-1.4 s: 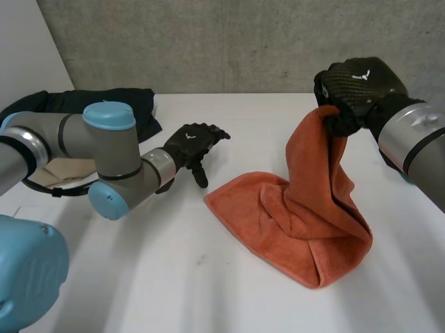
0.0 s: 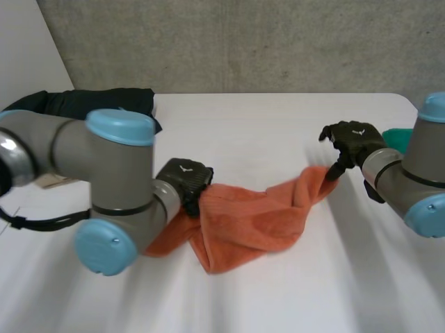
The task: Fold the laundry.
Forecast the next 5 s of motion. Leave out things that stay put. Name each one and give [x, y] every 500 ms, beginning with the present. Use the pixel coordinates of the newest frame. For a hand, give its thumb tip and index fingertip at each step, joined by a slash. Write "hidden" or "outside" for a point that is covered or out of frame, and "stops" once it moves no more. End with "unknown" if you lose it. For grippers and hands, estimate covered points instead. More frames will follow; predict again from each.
orange towel: [240, 218] [231, 218] [225, 215] [229, 201] [241, 215] [236, 218] [254, 210] [271, 202] [274, 138] [261, 99] [259, 146]
left gloved robot hand: [195, 214]/[207, 189] [161, 228]/[176, 193] [137, 227]/[152, 195] [117, 195]/[129, 169] [136, 201]/[155, 155] [106, 219]/[129, 174] [122, 212]/[142, 179] [139, 205]/[156, 183] [143, 110]/[154, 94] [140, 113]/[149, 94] [122, 183]/[132, 162]
right gloved robot hand: [329, 178]/[321, 139] [292, 235]/[269, 182] [274, 241]/[252, 199] [336, 174]/[329, 151] [342, 195]/[320, 154] [340, 215]/[286, 186] [351, 199]/[316, 177] [361, 183]/[346, 168] [376, 95]/[369, 78] [364, 112]/[355, 92] [361, 172]/[351, 151]

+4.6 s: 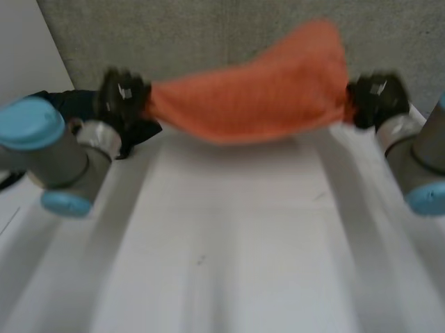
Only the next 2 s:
orange towel: [259, 94] [259, 160] [254, 152] [248, 144] [243, 137]
left gloved robot hand: [139, 121]/[148, 101] [118, 198]/[128, 177] [115, 185]/[125, 164] [112, 172]/[121, 151] [109, 159]/[118, 139]
right gloved robot hand: [359, 123]/[351, 103] [362, 185]/[351, 163] [365, 175]/[353, 153] [369, 166]/[354, 142] [372, 156]/[356, 132]

